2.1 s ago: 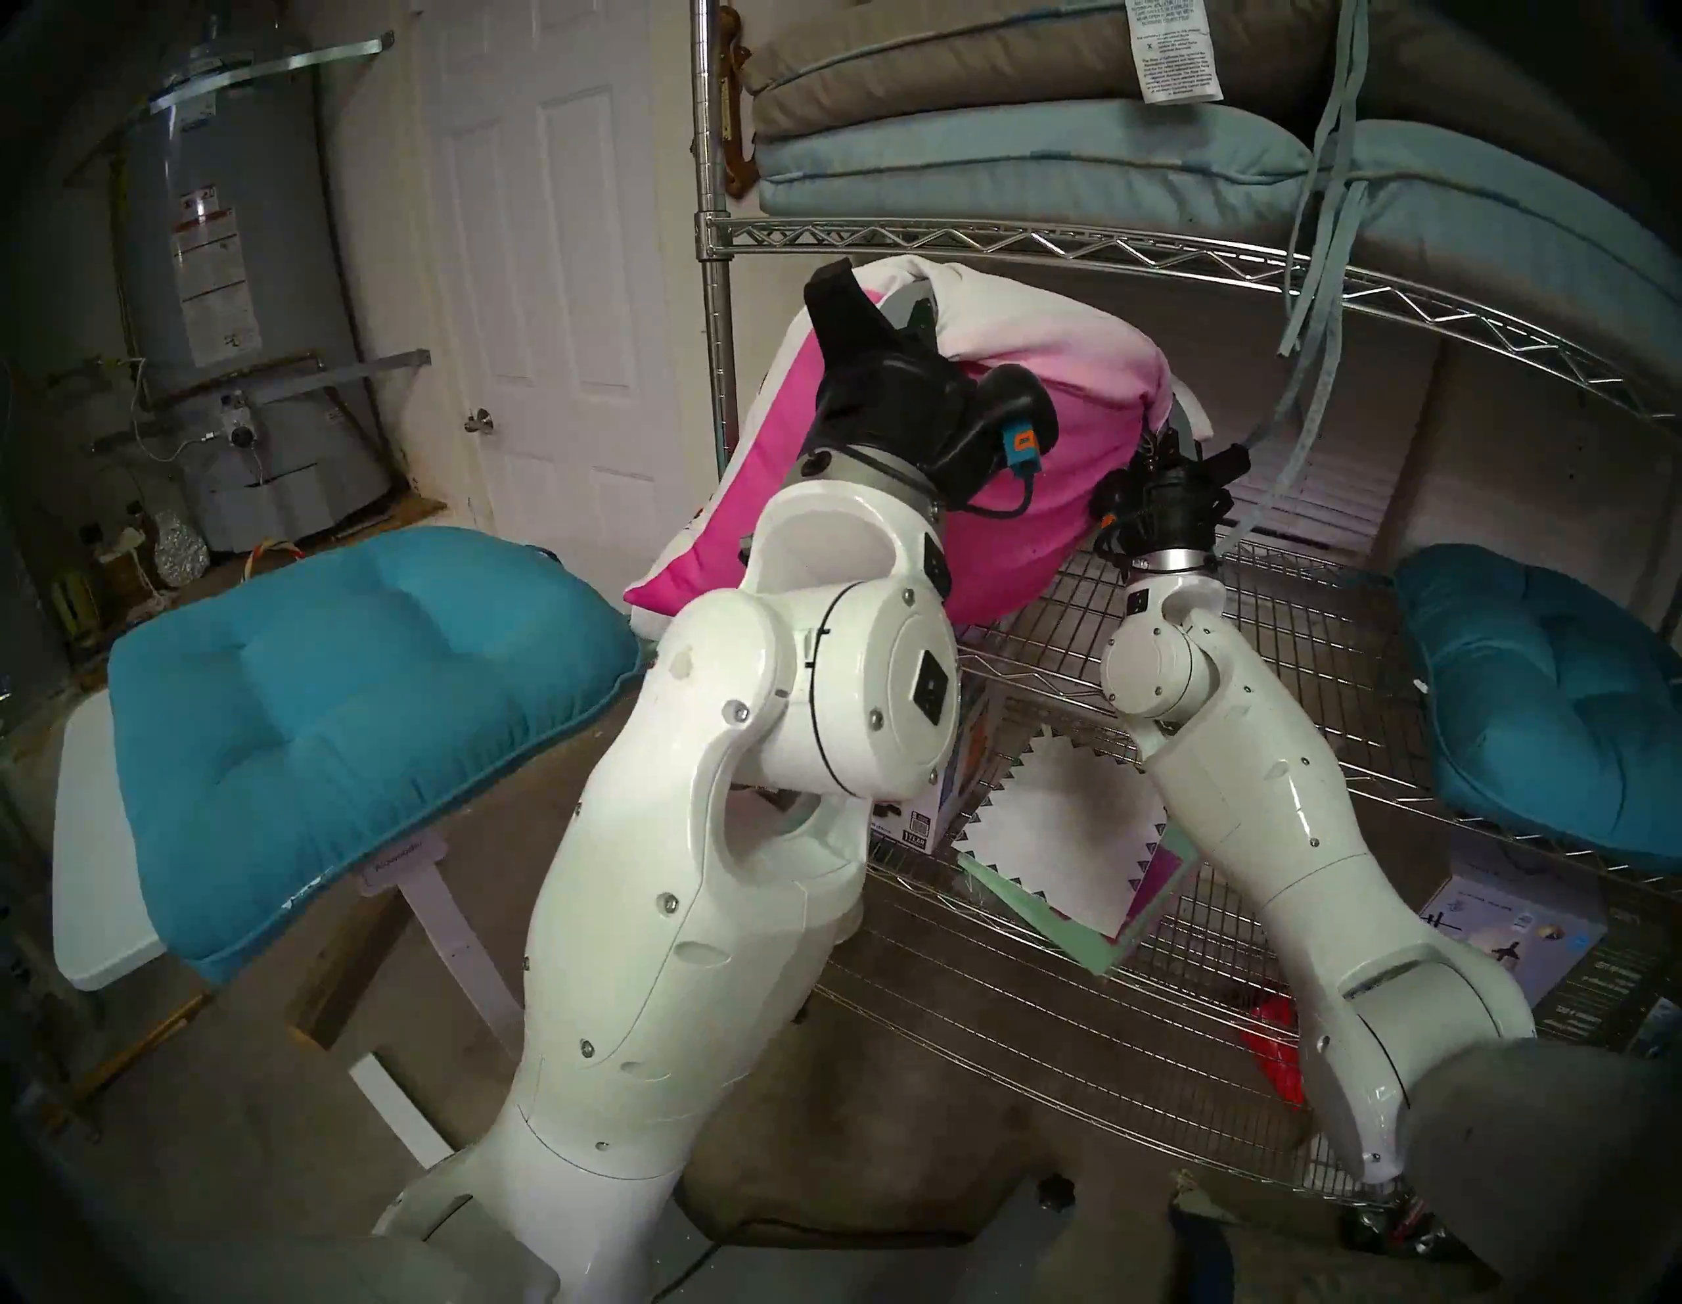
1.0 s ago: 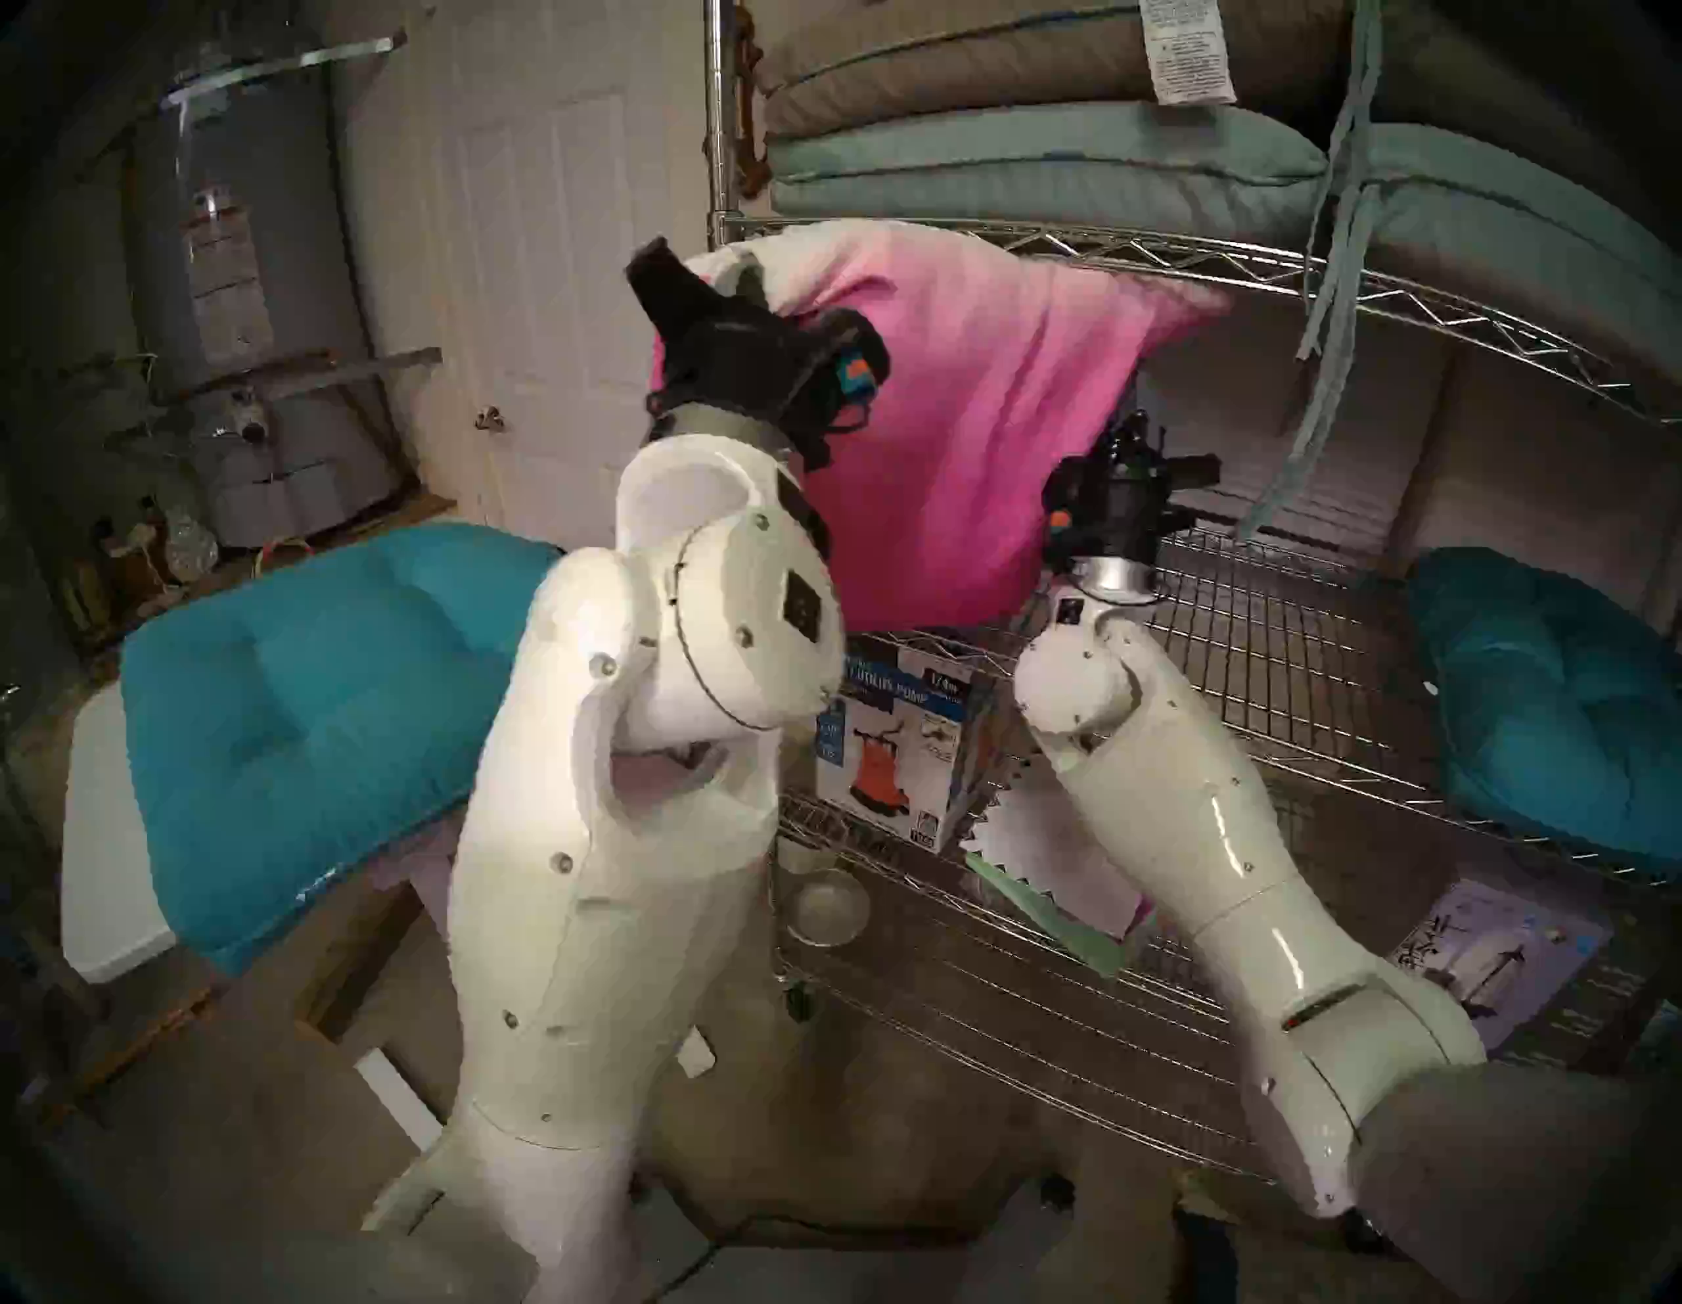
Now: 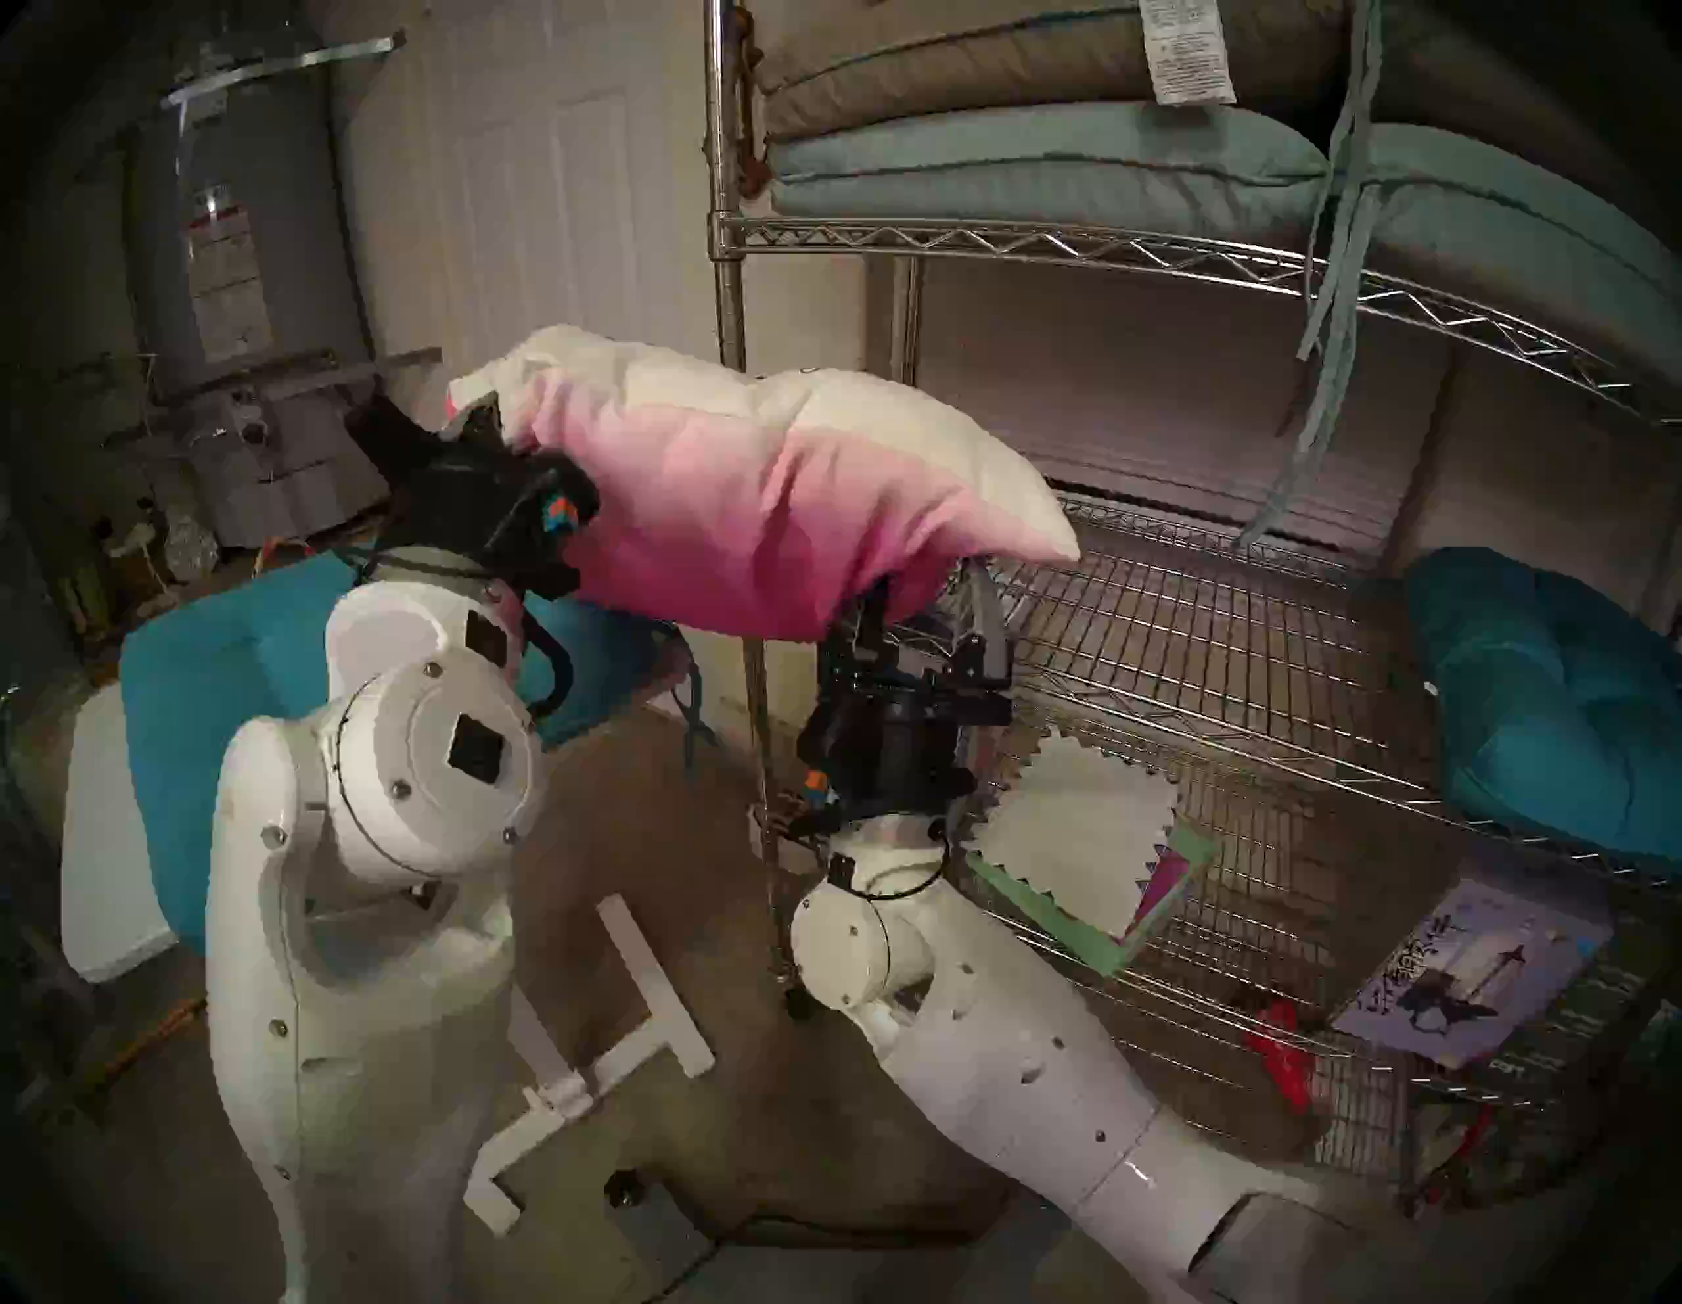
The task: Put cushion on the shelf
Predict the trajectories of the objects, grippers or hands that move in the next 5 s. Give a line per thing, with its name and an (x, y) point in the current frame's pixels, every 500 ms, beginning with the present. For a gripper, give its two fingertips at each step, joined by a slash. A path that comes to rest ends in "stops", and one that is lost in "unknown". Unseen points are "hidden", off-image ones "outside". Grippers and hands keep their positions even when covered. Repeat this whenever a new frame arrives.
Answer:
pink and white cushion: (760, 484) (753, 512) (752, 531) (753, 547) (754, 563) (773, 542) (792, 521) (828, 504) (933, 501) (1038, 497) (1075, 492)
robot's left gripper: (507, 385)/(522, 400) (488, 454)/(502, 468) (496, 483)/(511, 497) (505, 498)/(520, 512) (508, 507)/(522, 521) (509, 508)/(523, 522) (511, 511)/(525, 525) (637, 439)/(650, 455) (830, 453)/(839, 470) (1005, 505)/(1010, 522) (967, 478)/(970, 492)
robot's right gripper: (971, 546)/(886, 548) (978, 579)/(888, 579) (946, 631)/(868, 639) (917, 688)/(843, 694) (899, 678)/(828, 688) (895, 624)/(828, 640) (869, 604)/(866, 604) (979, 545)/(976, 546) (1132, 538)/(1129, 539) (1239, 519)/(1237, 520) (1235, 519)/(1232, 520)

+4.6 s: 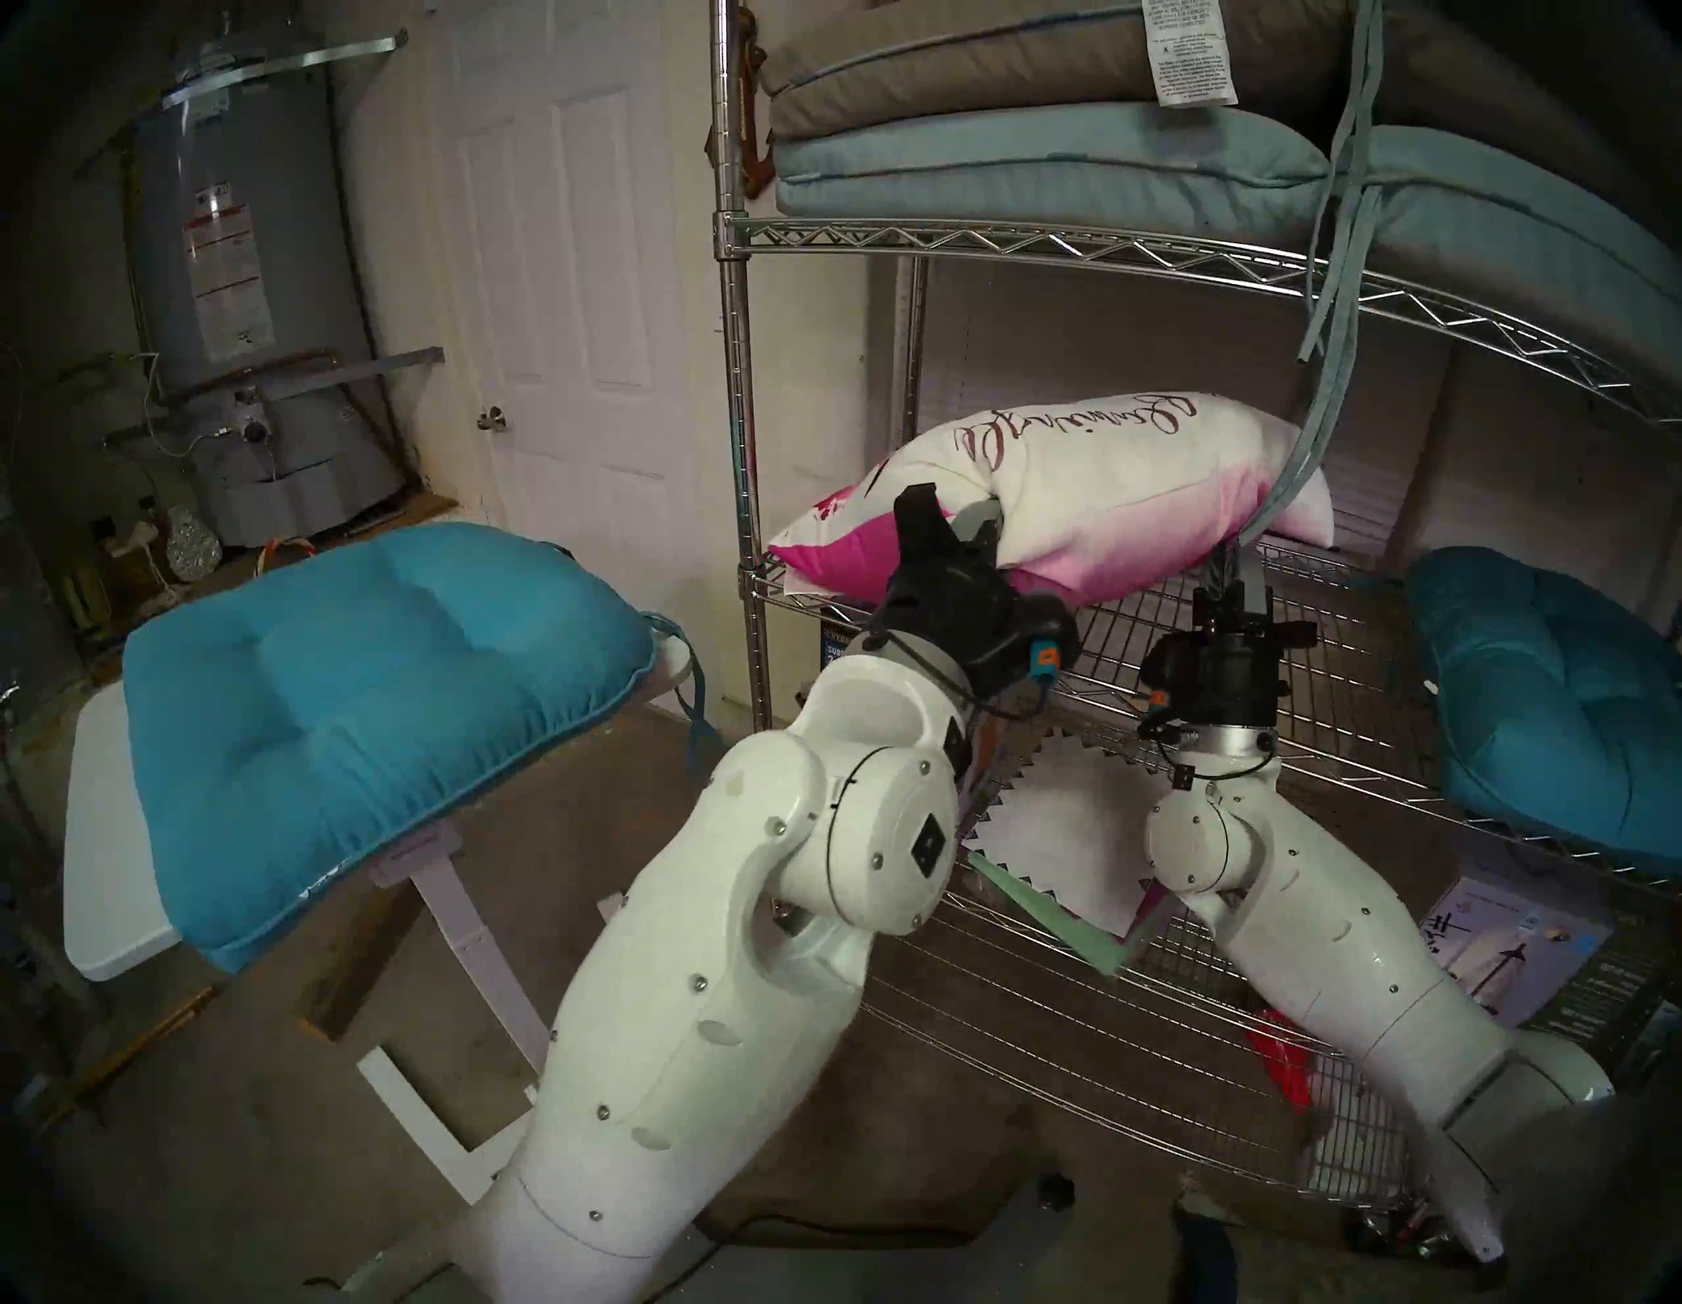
pink and white cushion: (1059, 497) (1079, 490) (1055, 485) (1017, 480) (1001, 488) (994, 497) (998, 499) (982, 502) (976, 513) stops
robot's left gripper: (1010, 503)/(1015, 519) (952, 476)/(955, 490) (895, 481)/(897, 494) (832, 489)/(834, 501) (794, 479)/(813, 548) (794, 491)/(813, 563) (804, 509)/(824, 584) (796, 489)/(819, 569) (781, 470)/(806, 557) (776, 476)/(799, 564) (768, 461)/(793, 552)
robot's right gripper: (1239, 519)/(1237, 520) (1231, 519)/(1228, 519) (1191, 517)/(1188, 518) (1128, 511)/(1125, 511) (1125, 529)/(1109, 533) (1154, 536)/(1071, 561) (1160, 541)/(1077, 567) (1154, 551)/(1061, 573) (1144, 584)/(1049, 610) (1160, 612)/(1065, 639) (1178, 598)/(1077, 625)

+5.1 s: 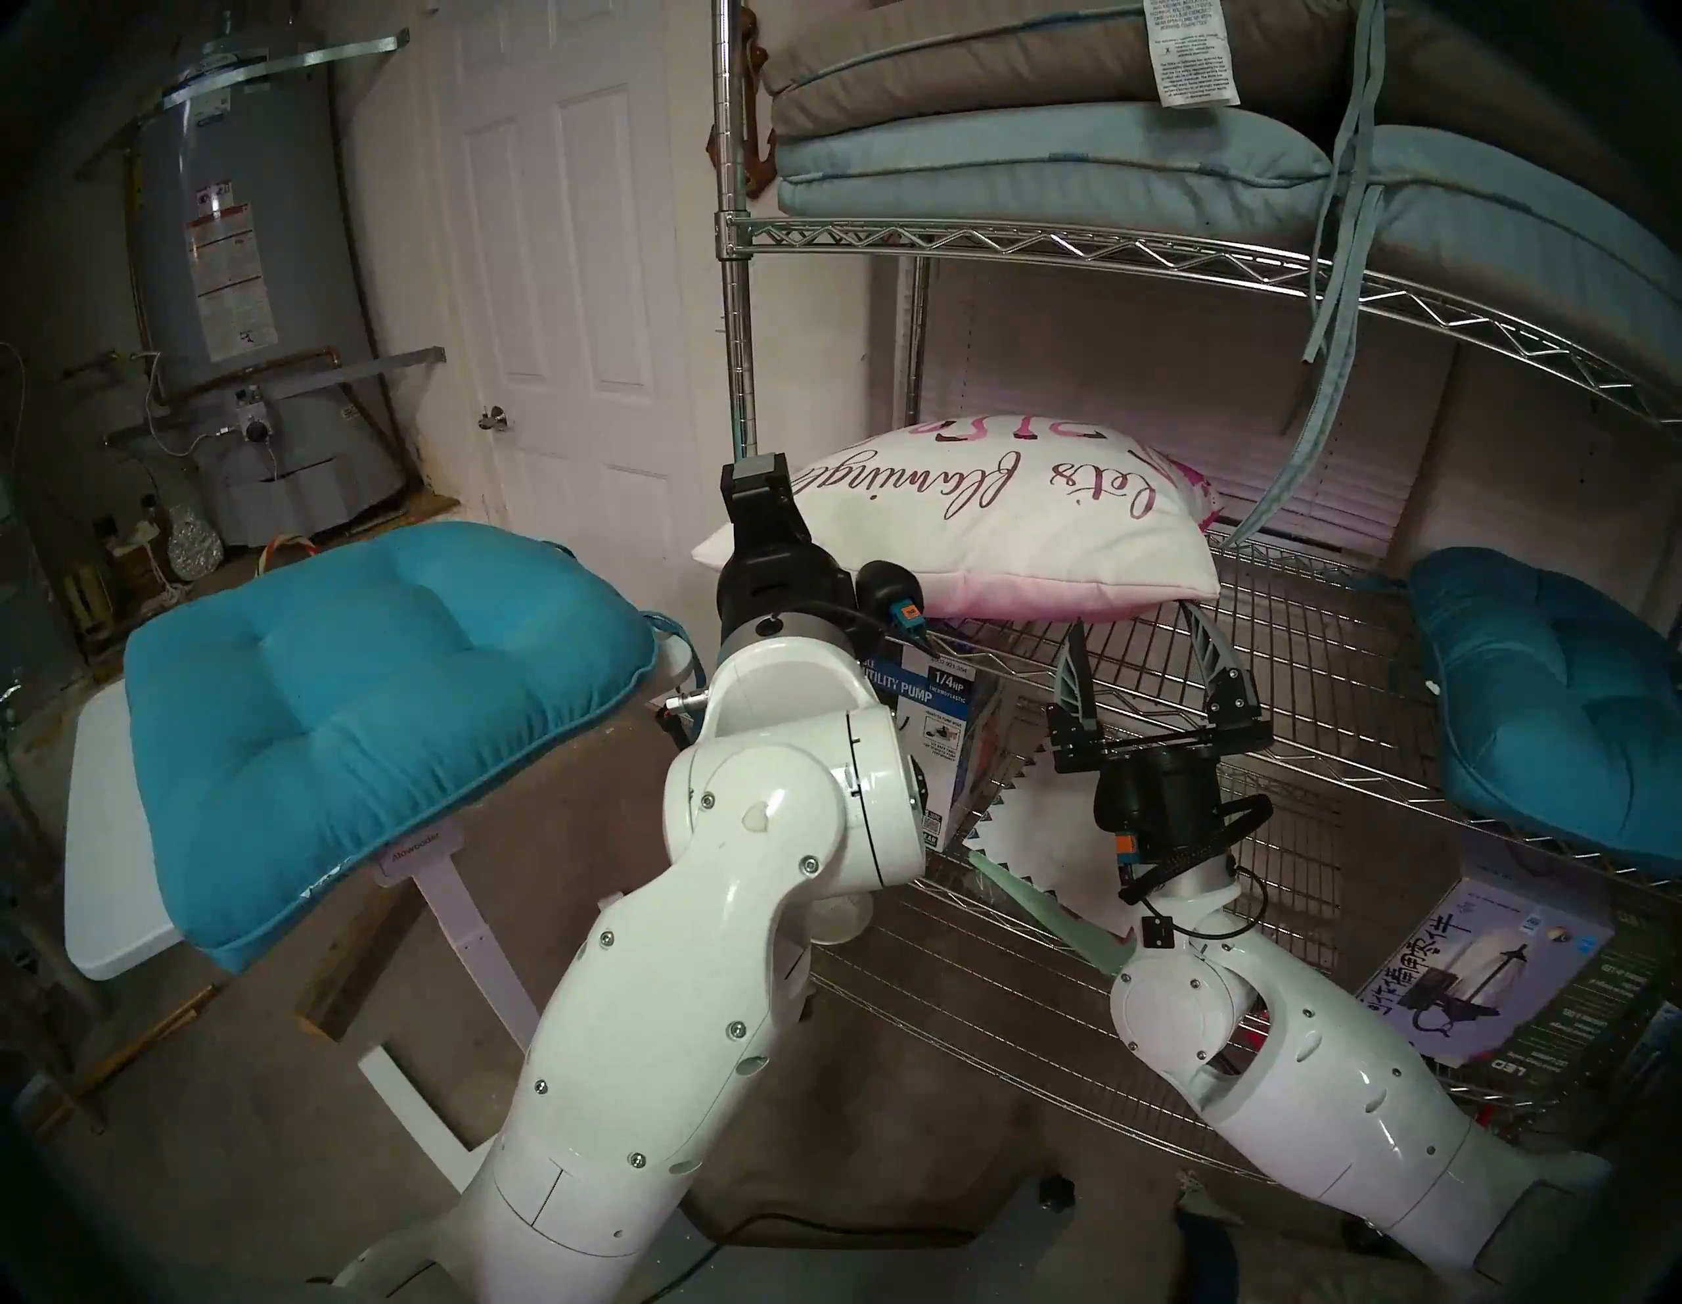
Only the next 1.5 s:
pink and white cushion: (983, 518) (991, 526) (1004, 550) (1004, 550)
robot's left gripper: (767, 460)/(793, 552) (744, 467)/(771, 562) (731, 457)/(758, 554) (722, 446)/(752, 544)
robot's right gripper: (1185, 596)/(1084, 622) (1231, 606)/(1125, 632) (1255, 617)/(1142, 645) (1281, 627)/(1163, 657)

